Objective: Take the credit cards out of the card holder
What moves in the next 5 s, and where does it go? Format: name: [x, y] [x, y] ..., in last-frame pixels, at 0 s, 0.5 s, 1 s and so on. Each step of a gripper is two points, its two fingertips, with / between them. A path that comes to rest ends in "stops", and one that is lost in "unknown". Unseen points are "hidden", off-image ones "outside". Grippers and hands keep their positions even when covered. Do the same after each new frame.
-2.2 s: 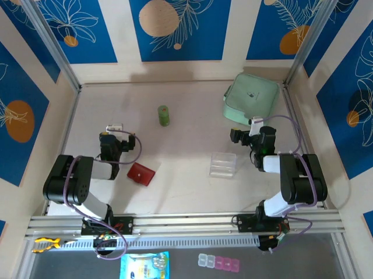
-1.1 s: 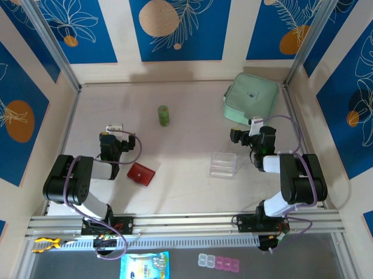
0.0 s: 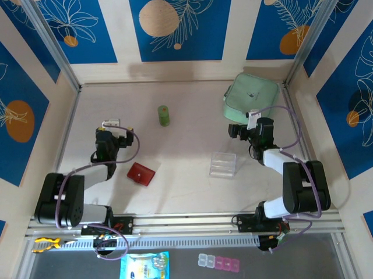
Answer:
clear plastic card stand: [223, 165] [223, 165] [223, 165] [223, 165] [223, 165] [222, 163] [214, 156] [203, 147] [192, 137] stops
robot's left gripper: [106, 128]/[127, 129] [105, 127]/[127, 125] [104, 128]/[126, 127] [107, 134]/[128, 134] [107, 134]/[128, 134] [106, 134]/[128, 133] [106, 134]/[128, 133] [108, 134]/[129, 134] [108, 134]/[129, 134] [108, 134]/[129, 134] [112, 140]/[132, 136]
robot's right gripper: [233, 125]/[252, 123] [229, 138]/[248, 137] [231, 148]/[247, 149] [235, 156]/[243, 158] [236, 158]/[240, 159] [235, 157]/[237, 158] [226, 147]/[227, 147] [205, 132]/[206, 132] [204, 131]/[205, 131] stops

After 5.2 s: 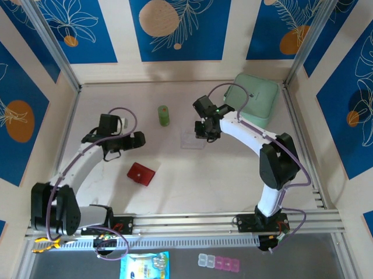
red card holder: [141, 174] [141, 174] [142, 177] [145, 183] [146, 183] [146, 183] [156, 179] [168, 174] [178, 170] stops
robot's left gripper: [123, 145]/[142, 141] [142, 156]/[160, 154] [137, 167]/[156, 165] [136, 181]/[156, 180] [137, 182]/[157, 182] [138, 182]/[157, 182] [141, 180]/[157, 181] [155, 172]/[171, 173] [173, 169]/[188, 171] [168, 168]/[185, 169] [166, 170]/[184, 170]
robot's right gripper: [201, 135]/[206, 136] [202, 154]/[209, 154] [205, 159]/[214, 160] [209, 163]/[218, 164] [210, 167]/[220, 167] [212, 168]/[221, 168] [214, 169]/[224, 169] [221, 169]/[231, 170] stops

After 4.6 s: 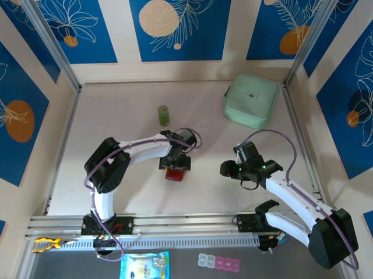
robot's left gripper: [167, 168]/[184, 168] [165, 171]/[183, 170] [166, 172]/[182, 172] [163, 171]/[177, 169] [160, 168]/[161, 168] [157, 170]/[157, 170] [158, 170]/[158, 170] [162, 170]/[162, 170] [169, 173]/[170, 173] [175, 173]/[175, 173] [174, 173]/[175, 173]
robot's right gripper: [223, 170]/[233, 171] [222, 170]/[232, 172] [210, 170]/[219, 171] [199, 168]/[209, 168] [184, 165]/[193, 165] [177, 166]/[185, 165] [178, 168]/[185, 167] [180, 168]/[184, 168] stops

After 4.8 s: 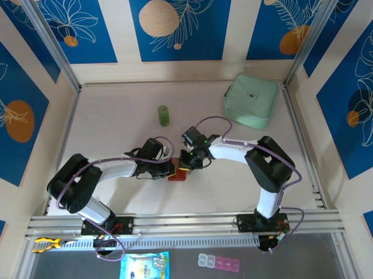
red card holder: [177, 169] [177, 169] [177, 169] [177, 169] [176, 169] [179, 169] [182, 169] [183, 170] [181, 172] [186, 173] [189, 173]
robot's left gripper: [175, 173]/[175, 173] [174, 173]/[175, 173] [174, 173]/[175, 173] [174, 173]/[175, 173] [174, 173]/[175, 173] [169, 167]/[171, 167] [162, 163]/[167, 162] [160, 163]/[167, 162] [163, 166]/[169, 165] [171, 172]/[173, 172] [172, 174]/[173, 173]
robot's right gripper: [182, 167]/[183, 168] [187, 167]/[190, 168] [191, 166]/[195, 167] [188, 166]/[192, 167] [189, 167]/[191, 167] [191, 167]/[191, 167] [194, 163]/[194, 163] [190, 161]/[190, 161] [189, 160]/[189, 160] [208, 167]/[208, 167] [212, 167]/[212, 167]

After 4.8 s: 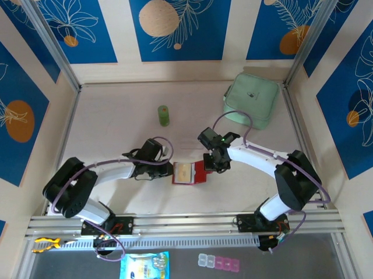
robot's right gripper: [213, 168]/[213, 168] [211, 169]/[212, 169] [212, 171]/[215, 171] [218, 170]/[225, 170] [202, 161]/[210, 161] [200, 169]/[212, 168] [202, 172]/[215, 172] [202, 173]/[215, 172] [202, 172]/[214, 171] [193, 163]/[205, 163] [185, 168]/[190, 169]

